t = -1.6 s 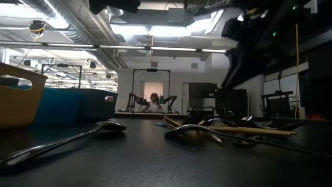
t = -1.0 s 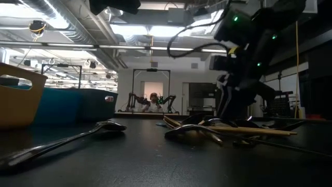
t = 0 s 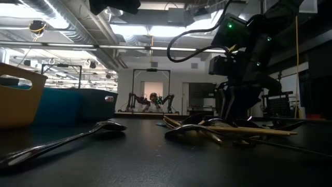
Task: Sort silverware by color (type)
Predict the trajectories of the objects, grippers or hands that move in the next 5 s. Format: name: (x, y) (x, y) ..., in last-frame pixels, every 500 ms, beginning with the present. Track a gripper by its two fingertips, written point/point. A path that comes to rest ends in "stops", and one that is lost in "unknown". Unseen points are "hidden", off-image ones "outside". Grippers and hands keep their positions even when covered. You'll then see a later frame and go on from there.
gray plastic spoon: (241, 121) (239, 121) (237, 121) (237, 121) (233, 118) (206, 101) (185, 79) (169, 54) (162, 44) (158, 38) (154, 33)
left gripper: (136, 13)/(140, 5) (136, 13)/(140, 5) (136, 14)/(140, 5) (136, 14)/(140, 5) (133, 13)/(138, 5) (121, 9)/(125, 2) (115, 12)/(119, 6) (113, 19)/(118, 14) (115, 19)/(120, 13) (117, 17)/(123, 11) (119, 15)/(124, 9)
right gripper: (220, 124)/(228, 125) (217, 123)/(225, 124) (216, 123)/(223, 124) (216, 123)/(222, 124) (213, 119)/(216, 120) (189, 99)/(192, 101) (169, 74)/(172, 77) (152, 45)/(154, 49) (146, 34)/(148, 39) (143, 29)/(145, 32) (141, 24)/(143, 28)

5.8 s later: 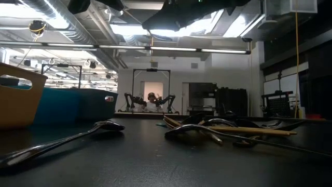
gray plastic spoon: (153, 32) (153, 33) (123, 62) (103, 71) (82, 80) hidden hidden hidden hidden hidden hidden
left gripper: (120, 11)/(123, 7) (121, 11)/(123, 8) (100, 31)/(102, 30) (88, 51)/(90, 50) (75, 71)/(77, 69) (67, 85)/(69, 84) (63, 88)/(68, 87) stops
right gripper: (142, 25)/(144, 29) (142, 25)/(144, 29) (145, 31)/(148, 37) (150, 39)/(152, 44) (154, 48)/(156, 51) (156, 51)/(158, 54) (159, 53)/(161, 57) (168, 62)/(170, 66) (182, 71)/(185, 75) (215, 96)/(219, 98) (226, 117)/(232, 119)

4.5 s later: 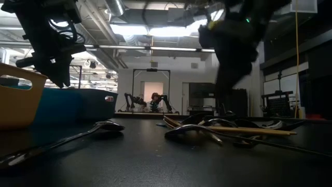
metal spoon: (264, 127) (264, 127) (264, 127) (264, 127) (264, 127) (263, 127) (257, 124) (247, 116) (224, 92) (201, 68) (195, 62)
wooden spoon: (224, 129) (224, 129) (224, 129) (224, 129) (224, 129) (222, 129) (216, 129) (212, 129) stops
blue plastic utensil: (171, 126) (171, 126) (171, 126) (171, 126) (171, 126) (169, 126) (161, 126) (156, 126) (154, 126) stops
left gripper: (61, 88)/(68, 87) (61, 88)/(68, 87) (61, 88)/(68, 87) (61, 88)/(68, 87) (61, 88)/(68, 87) (61, 88)/(68, 87) (67, 82)/(74, 79) (77, 72)/(84, 68) (89, 63)/(94, 58) (101, 54)/(105, 48) (117, 52)/(120, 45)
right gripper: (215, 96)/(219, 98) (226, 117)/(232, 119) (228, 119)/(234, 121) (229, 121)/(236, 123) (230, 122)/(236, 124) (230, 124)/(236, 125) (231, 120)/(235, 121) (226, 110)/(230, 111) (204, 86)/(208, 89) (182, 62)/(185, 66) (176, 57)/(179, 61)

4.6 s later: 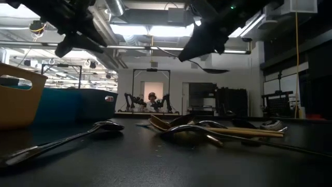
metal spoon: (196, 63) (194, 62) (193, 61) (192, 61) (193, 62) (193, 62) (193, 62) (194, 66) (194, 68) (194, 71) (194, 73)
left gripper: (103, 52)/(107, 46) (120, 52)/(124, 45) (137, 52)/(140, 43) (147, 51)/(150, 42) (146, 51)/(150, 41) (152, 51)/(156, 41) (154, 50)/(157, 40) (160, 60)/(164, 49) (163, 63)/(166, 54) (164, 63)/(167, 57) (165, 64)/(167, 60)

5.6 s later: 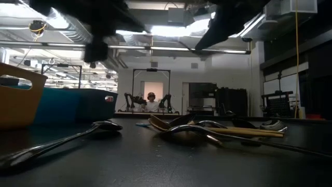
left gripper: (143, 32)/(145, 29) outside outside outside outside outside outside outside outside (98, 4)/(97, 0) (133, 8)/(131, 0)
right gripper: (195, 48)/(198, 51) (203, 48)/(205, 50) stops

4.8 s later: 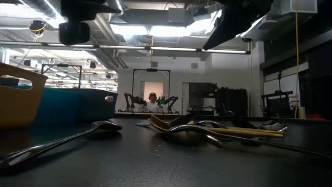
metal spoon: (63, 141) (63, 141) (63, 141) (63, 141) (63, 141) (63, 141) (63, 141) (93, 142) (118, 103) (106, 45) (58, 8)
left gripper: (121, 12)/(119, 0) (150, 1)/(148, 0) (147, 44)/(153, 41) (112, 77)/(131, 73) (97, 96)/(118, 93) (81, 114)/(104, 114) (78, 130)/(103, 128) (89, 134)/(100, 133) (102, 113)/(109, 112) (109, 99)/(116, 98) outside

